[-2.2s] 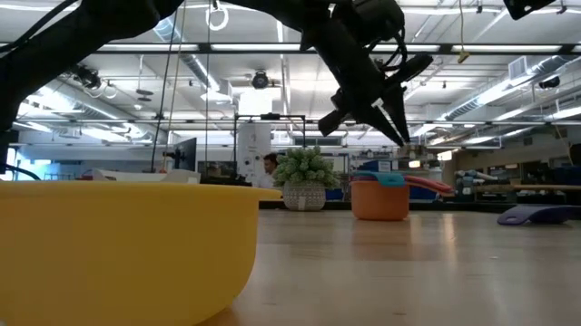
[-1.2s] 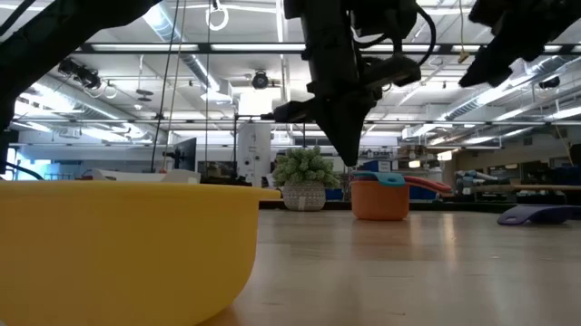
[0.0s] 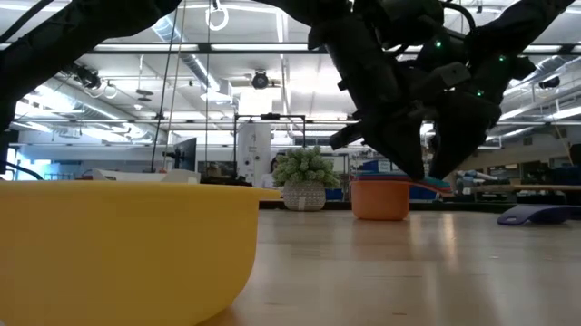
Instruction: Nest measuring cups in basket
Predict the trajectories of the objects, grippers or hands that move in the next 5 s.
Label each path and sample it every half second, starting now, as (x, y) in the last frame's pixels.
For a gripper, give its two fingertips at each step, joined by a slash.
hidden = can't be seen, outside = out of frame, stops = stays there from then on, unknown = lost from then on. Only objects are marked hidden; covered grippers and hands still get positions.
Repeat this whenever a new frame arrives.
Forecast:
orange measuring cup: (385, 199) (381, 199) (362, 199) (344, 199) stops
pink measuring cup: (387, 193) (383, 193) (364, 193) (346, 193) stops
teal measuring cup: (388, 186) (384, 186) (365, 186) (348, 186) stops
robot's left gripper: (420, 179)/(420, 179) (360, 148)/(360, 148) (321, 113)/(321, 113) (317, 109)/(317, 109) (269, 54)/(269, 54) outside (209, 8)/(214, 2) (207, 62)/(229, 39) (157, 124)/(148, 103) (187, 127)/(172, 114) (182, 251)/(163, 272)
robot's right gripper: (431, 180)/(428, 185) (415, 182)/(414, 185) (389, 189)/(388, 194) (377, 173)/(372, 181) (405, 68)/(397, 80) (457, 50)/(441, 63) (481, 30)/(460, 45) (480, 26)/(459, 41) (479, 20)/(458, 35) (479, 20)/(458, 35) (476, 14)/(455, 29)

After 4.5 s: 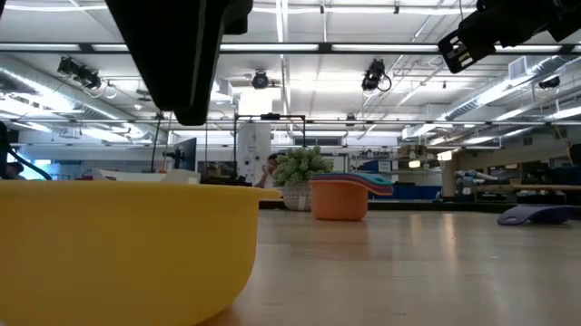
yellow measuring cup: (120, 251) (123, 251) (170, 244) (263, 187) (364, 120) (350, 140) (348, 148) (350, 174) (349, 180) stops
robot's left gripper: (187, 127)/(172, 114) (182, 251)/(163, 272) (185, 265)/(185, 267) (303, 143)/(305, 143) (336, 143)/(338, 143) (325, 157)/(327, 157) (325, 158)/(328, 157) (320, 172)/(330, 171) (320, 152)/(330, 149) (322, 131)/(332, 129) (340, 174)/(350, 174)
robot's right gripper: (479, 20)/(458, 35) (476, 14)/(455, 29) (458, 22)/(442, 35) (464, 35)/(450, 44) (470, 53)/(459, 59) (466, 52)/(456, 57) (466, 52)/(456, 58) (466, 52)/(456, 57) (465, 52)/(455, 58) (449, 102)/(447, 111) (430, 144)/(429, 153)

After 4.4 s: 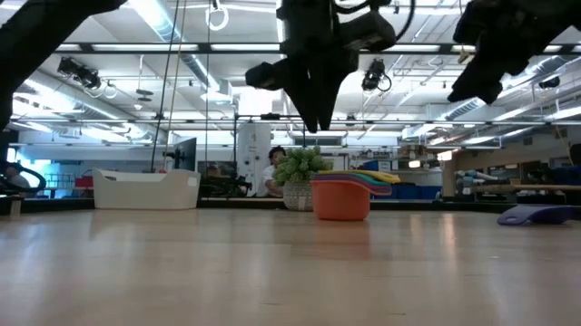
robot's left gripper: (313, 133)/(324, 130) (336, 168)/(346, 167) (353, 192)/(363, 192) (362, 190)/(371, 190) (364, 189)/(373, 190) (331, 172)/(339, 173) (297, 95)/(303, 94) (281, 43)/(285, 40) (269, 34)/(274, 30) (268, 32)/(273, 28) (266, 33)/(269, 29)
robot's right gripper: (452, 90)/(449, 100) (432, 138)/(431, 147) (433, 180)/(429, 187) (411, 183)/(407, 188) (402, 179)/(397, 186) (416, 162)/(408, 171) (532, 100)/(514, 112) outside outside outside outside

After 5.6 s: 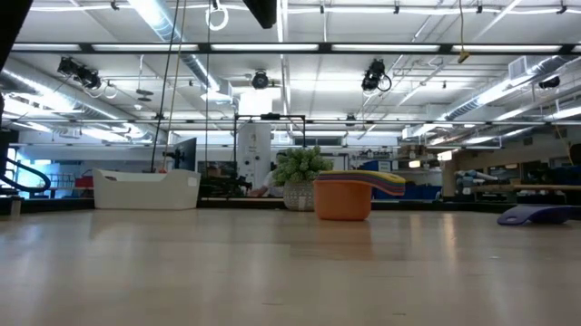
green measuring cup: hidden hidden (572, 211) (505, 210) (438, 209) (414, 210) (418, 211) (419, 212) (414, 212) stops
robot's left gripper: (267, 30)/(271, 26) (263, 31)/(267, 28) outside outside outside outside outside outside outside outside outside
robot's right gripper: outside outside outside outside (460, 226)/(465, 228) (433, 224)/(447, 228) (441, 218)/(462, 224) (433, 206)/(448, 212) (434, 140)/(447, 148) outside outside

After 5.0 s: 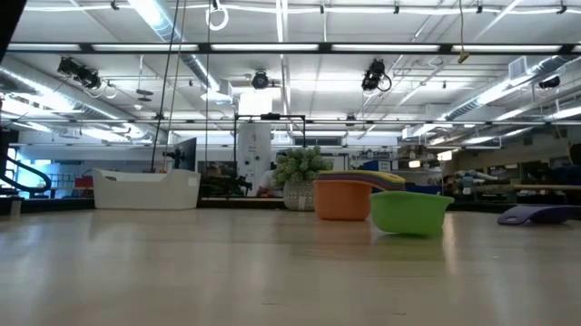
green measuring cup: (410, 212) (410, 212) (410, 212) (410, 212) (400, 190) (387, 162) (375, 134) (363, 108) (362, 101) (365, 129) (359, 154)
robot's left gripper: outside (366, 3)/outside (411, 123)/(422, 117) (430, 179)/(445, 179) (419, 224)/(431, 229) (382, 225)/(382, 225) (343, 71)/(342, 71) (319, 96)/(317, 96) (342, 107)/(340, 107) (344, 148)/(343, 148) (335, 162)/(334, 163)

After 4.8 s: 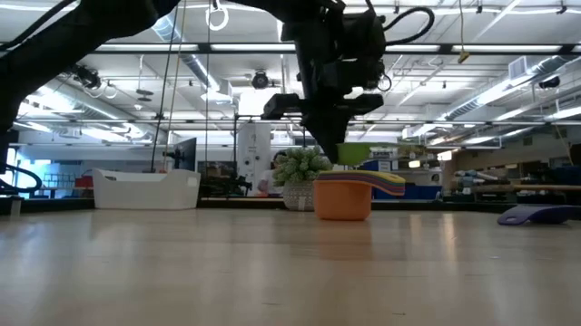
green measuring cup: (360, 152) (358, 158) (355, 163) (353, 168) (351, 173) stops
robot's left gripper: (338, 162)/(336, 162) (338, 161)/(334, 161) (338, 161)/(333, 161) (335, 161)/(334, 161) (340, 161)/(334, 159) (321, 152)/(320, 150) (314, 145)/(314, 144) (271, 96)/(271, 96) (260, 84)/(260, 84) (274, 86)/(274, 86) (314, 135)/(314, 135)
robot's right gripper: outside outside outside outside outside outside (512, 57)/(512, 57) (509, 87)/(509, 87) (563, 119)/(558, 121) (502, 135)/(491, 136) (413, 145)/(410, 146)

